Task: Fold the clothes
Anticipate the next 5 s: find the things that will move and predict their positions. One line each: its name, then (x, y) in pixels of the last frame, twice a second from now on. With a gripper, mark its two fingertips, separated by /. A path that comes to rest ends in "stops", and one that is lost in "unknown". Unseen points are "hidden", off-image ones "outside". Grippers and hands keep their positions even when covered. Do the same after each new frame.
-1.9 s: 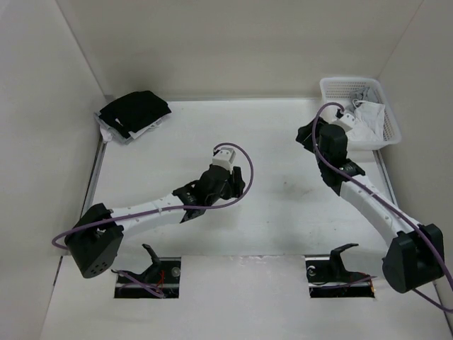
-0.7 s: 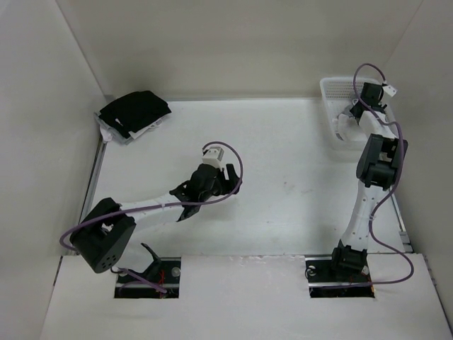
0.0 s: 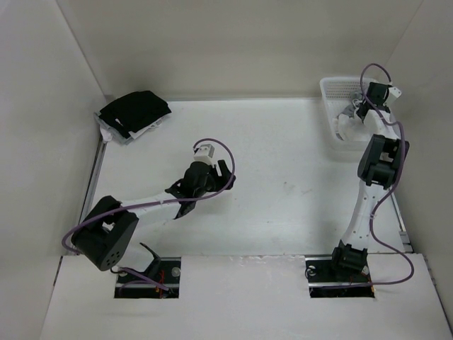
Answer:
white tank top: (358, 123) (357, 117) (289, 131) (269, 171) (258, 193) (249, 183) (245, 177) (245, 177) (245, 177) (243, 178) (240, 179)
robot's left gripper: (219, 177)/(234, 176) (220, 176)/(235, 175) (202, 159)/(217, 158) (193, 170)/(207, 166) (234, 211)/(242, 213) (235, 206)/(237, 207) (205, 174)/(212, 171) (206, 207)/(214, 206) (206, 211)/(215, 210) (212, 210)/(215, 209) (198, 202)/(200, 201)
robot's right gripper: (367, 118)/(367, 118) (371, 80)/(371, 80) (329, 72)/(329, 72) (248, 130)/(248, 130) (274, 153)/(274, 153) (292, 174)/(296, 176) (288, 184)/(295, 188) (288, 185)/(294, 188) (287, 186)/(294, 189) (287, 186)/(294, 189) (284, 198)/(290, 201)

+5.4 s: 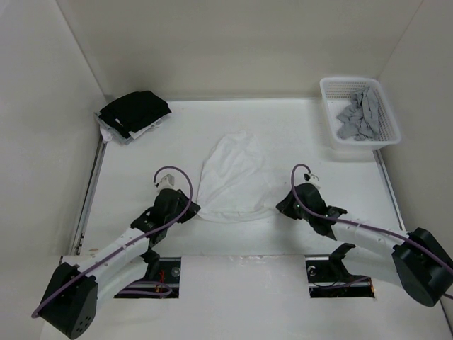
white tank top: (236, 181) (236, 181) (235, 181) (232, 179) (228, 177) (226, 165) (226, 126) (225, 134) (223, 172) (220, 166) (219, 161)
robot's left gripper: (197, 207)/(199, 206) (190, 204)/(192, 203) (191, 205)/(192, 203) (190, 200)/(191, 199) (152, 138)/(153, 137) (163, 126)/(164, 125) (156, 79)/(157, 78) (171, 168)/(172, 167) (179, 203)/(180, 202) (166, 172)/(167, 170) (172, 140)/(175, 136)
robot's right gripper: (277, 206)/(278, 206) (283, 205)/(284, 206) (277, 209)/(282, 212) (277, 207)/(277, 207) (323, 149)/(323, 149) (294, 124)/(294, 124) (287, 70)/(287, 70) (275, 168)/(275, 168) (271, 215)/(271, 215) (271, 162)/(271, 162) (261, 134)/(263, 135)

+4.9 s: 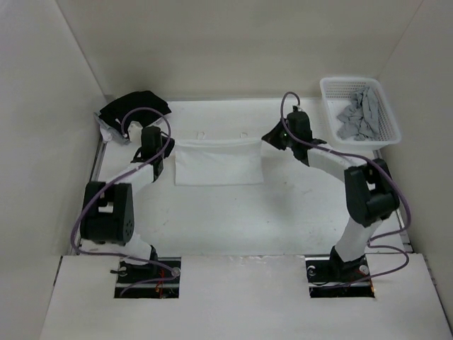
white tank top: (219, 161) (220, 161) (220, 161) (223, 165) (226, 170) (228, 191) (229, 212) (228, 187) (227, 186) (227, 192) (228, 193)
robot's left gripper: (171, 141)/(171, 139) (172, 162)/(175, 156) (174, 181)/(178, 176) (177, 178)/(178, 176) (178, 171)/(179, 170) (172, 176)/(173, 175) (178, 182)/(179, 181) (182, 159)/(183, 157) (179, 187)/(180, 185) (177, 203)/(179, 201) (193, 196)/(196, 194)
robot's right gripper: (263, 138)/(263, 138) (265, 146)/(268, 149) (263, 178)/(268, 180) (262, 180)/(264, 181) (266, 179)/(266, 179) (285, 193)/(285, 193) (277, 181)/(277, 181) (273, 156)/(273, 156) (274, 185)/(274, 185) (272, 200)/(276, 202) (268, 187)/(268, 187)

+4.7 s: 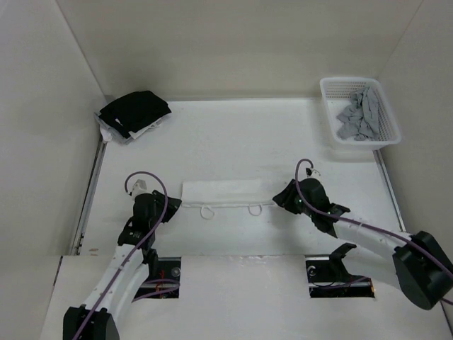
white tank top: (228, 193) (228, 193) (228, 193) (228, 193) (239, 196) (247, 197) (240, 196) (232, 195) stops
robot's left gripper: (177, 203)/(179, 200) (196, 197)/(199, 194) (186, 194)/(190, 191) (189, 190)/(194, 187) (196, 190)/(202, 187) (204, 191)/(209, 189) (196, 186)/(202, 184) (196, 187)/(201, 184) (198, 188)/(205, 186) (194, 187)/(198, 186) (215, 186)/(218, 186)
robot's right gripper: (274, 198)/(279, 201) (268, 189)/(268, 189) (269, 193)/(273, 195) (270, 195)/(275, 198) (279, 196)/(279, 196) (272, 188)/(272, 188) (227, 181)/(227, 181) (219, 187)/(223, 188) (262, 189)/(262, 189) (272, 177)/(272, 177) (242, 189)/(242, 189)

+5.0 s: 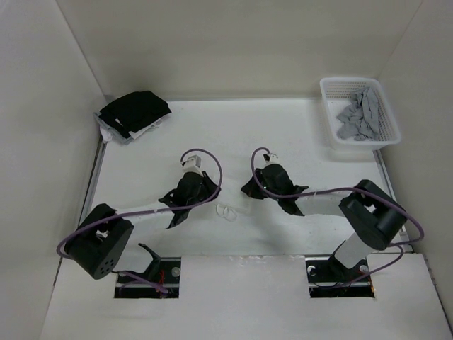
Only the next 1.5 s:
robot's left gripper: (218, 187)/(220, 187) (203, 193)/(206, 192) (192, 188)/(201, 185) (181, 195)/(194, 190)
robot's right gripper: (242, 188)/(242, 188) (242, 189)/(242, 189) (239, 178)/(245, 179) (283, 172)/(294, 175)

